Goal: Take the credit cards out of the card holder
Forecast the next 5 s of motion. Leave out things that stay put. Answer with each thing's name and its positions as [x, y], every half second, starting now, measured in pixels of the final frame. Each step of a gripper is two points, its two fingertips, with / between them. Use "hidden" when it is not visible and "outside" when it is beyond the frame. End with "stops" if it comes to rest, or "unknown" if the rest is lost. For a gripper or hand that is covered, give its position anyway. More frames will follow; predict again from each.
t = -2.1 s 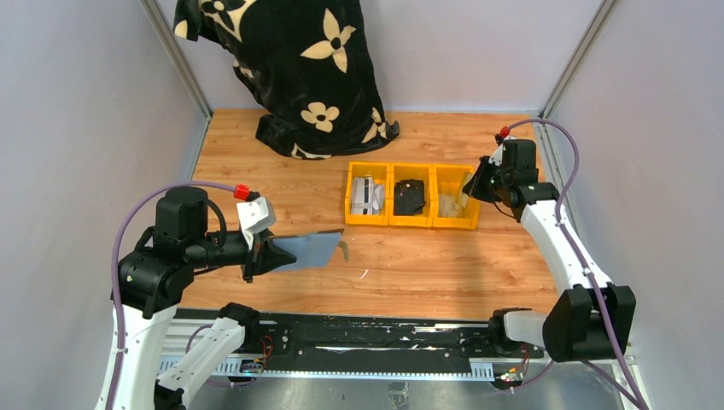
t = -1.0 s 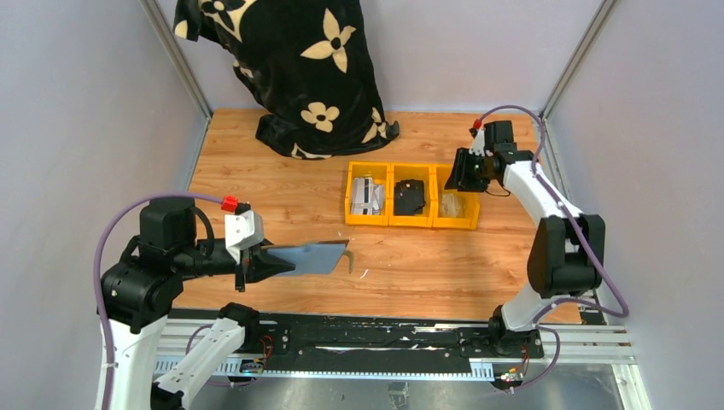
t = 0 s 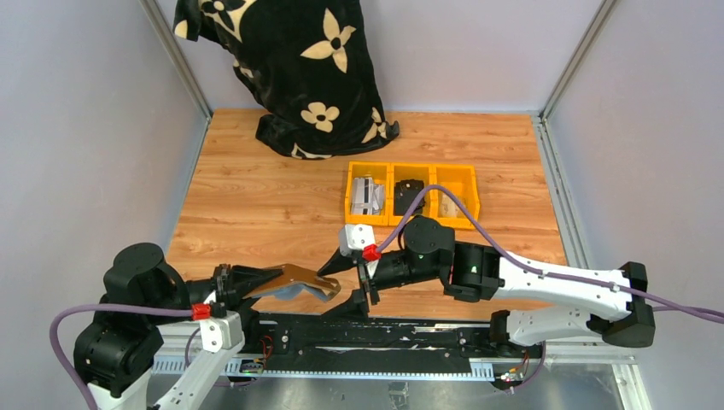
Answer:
brown card holder with blue sleeves: [291, 282] [287, 281] [284, 279] [281, 279] [271, 279] [277, 265] [280, 259] [294, 272] [295, 284] [298, 287] [296, 291]
robot's left gripper: [283, 276]/[283, 278] [282, 275]/[282, 276] [281, 271]/[281, 272] [282, 271]/[282, 272] [282, 270]/[282, 271] [279, 261]/[279, 262] [280, 260]/[281, 262] [286, 273]/[286, 274] [291, 276]/[291, 278] [290, 281]/[290, 283] [290, 282]/[290, 285]
robot's right gripper: [320, 315]/[316, 276] [301, 311]/[303, 269] [283, 296]/[292, 257] [309, 299]/[314, 265] [297, 303]/[301, 281] [314, 262]/[315, 261] [316, 251]/[317, 250] [307, 264]/[325, 232] [363, 288]/[367, 246] [326, 304]/[327, 275] [308, 305]/[312, 267]

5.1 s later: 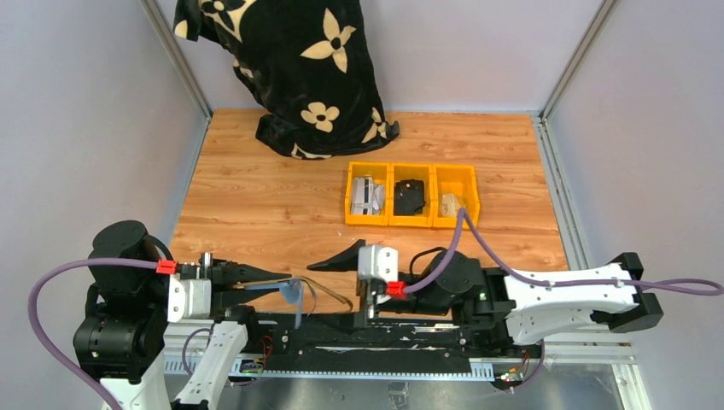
brown card holder with blue sleeves: [295, 291] [295, 289] [294, 300] [294, 308] [288, 307] [281, 297] [292, 289] stops
robot's right gripper: [300, 313]/[305, 269] [285, 309]/[293, 273] [289, 329]/[292, 291] [297, 346]/[291, 301] [312, 356]/[302, 305] [305, 351]/[297, 297] [307, 322]/[317, 271] [318, 311]/[327, 268] [321, 328]/[326, 279] [320, 316]/[322, 291] [318, 314]/[319, 297]

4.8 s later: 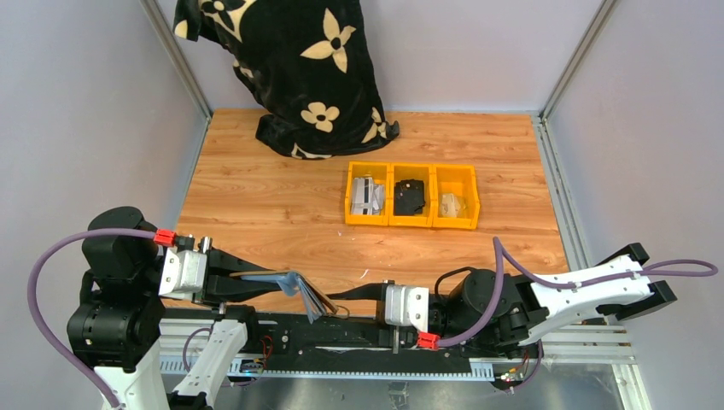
robot's right gripper: [319, 314]/[321, 296] [324, 313]/[325, 297] [323, 309]/[324, 297] [329, 319]/[329, 310] [329, 323]/[328, 315] [328, 327]/[327, 319] [326, 336]/[324, 306] [322, 334]/[321, 305] [321, 311]/[323, 290] [307, 311]/[313, 278] [301, 271]/[302, 270]

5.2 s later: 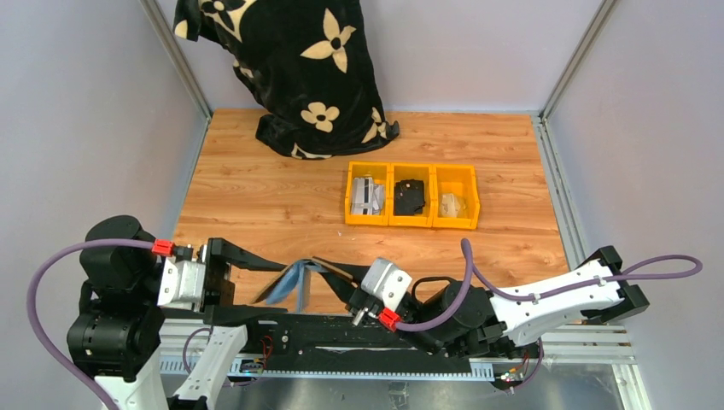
brown card holder with blue sleeves: [296, 280] [277, 275] [292, 277] [290, 282] [273, 285] [276, 285] [283, 283] [286, 281] [288, 281] stops
robot's left gripper: [290, 269]/[287, 308] [288, 252]/[295, 311] [285, 247]/[295, 303] [287, 243]/[294, 304] [289, 256]/[298, 314] [289, 257]/[297, 312] [288, 257]/[296, 310] [288, 256]/[296, 308] [288, 258]/[296, 308] [289, 260]/[294, 300] [290, 268]/[294, 297]
robot's right gripper: [308, 260]/[309, 259] [284, 243]/[285, 242] [299, 255]/[300, 255] [308, 257]/[308, 256] [287, 258]/[288, 258] [296, 254]/[296, 253] [299, 254]/[300, 253] [304, 253]/[305, 253] [307, 254]/[308, 253] [307, 257]/[308, 257] [310, 260]/[311, 259]

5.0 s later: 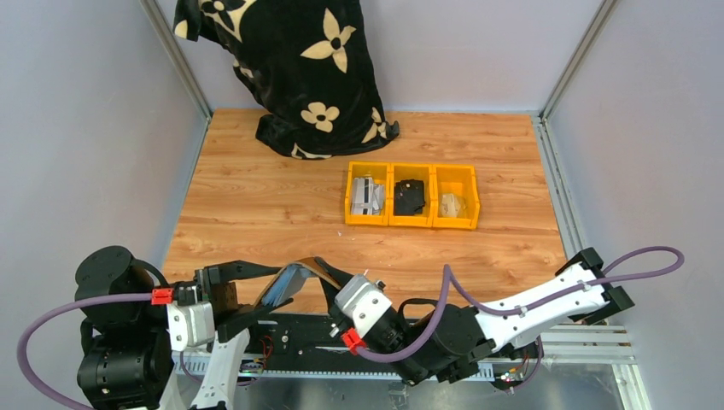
brown card holder with blue sleeves: [292, 282] [290, 280] [290, 283] [293, 289] [312, 292] [307, 299] [318, 297] [311, 300] [304, 299] [303, 298] [302, 286]
robot's left gripper: [290, 269]/[294, 297] [290, 280]/[290, 283] [291, 281]/[291, 282] [291, 285]/[292, 287] [291, 284]/[293, 299] [291, 285]/[292, 304] [290, 287]/[291, 311] [290, 287]/[291, 312] [291, 299]/[291, 303] [290, 301]/[290, 303] [288, 283]/[288, 284]
robot's right gripper: [310, 260]/[311, 259] [307, 267]/[307, 265] [304, 310]/[310, 263] [296, 288]/[296, 281] [316, 291]/[316, 290] [308, 302]/[308, 301] [320, 297]/[319, 295] [310, 303]/[309, 302] [310, 299]/[309, 298] [311, 316]/[308, 297] [315, 328]/[307, 280]

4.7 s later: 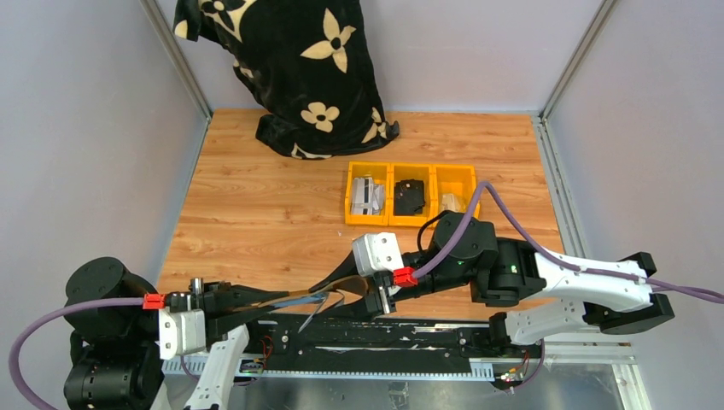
brown card holder with blue sleeves: [303, 298] [301, 279] [301, 254] [305, 252] [312, 268] [320, 279] [311, 269] [305, 264] [304, 265] [300, 267] [298, 249]
robot's left gripper: [289, 297]/[289, 298] [286, 275]/[286, 276] [281, 258]/[282, 259] [284, 253]/[285, 254] [295, 270]/[295, 271] [294, 249]/[299, 300] [295, 256]/[298, 296] [295, 252]/[295, 262] [295, 251]/[295, 264] [295, 253]/[296, 267] [294, 241]/[295, 242]
robot's right gripper: [311, 317]/[307, 295] [318, 315]/[315, 266] [319, 277]/[335, 235] [302, 266]/[321, 222] [324, 271]/[324, 257] [334, 272]/[334, 272] [315, 260]/[315, 260] [310, 256]/[310, 256] [311, 262]/[311, 262] [304, 265]/[304, 265] [347, 231]/[352, 212]

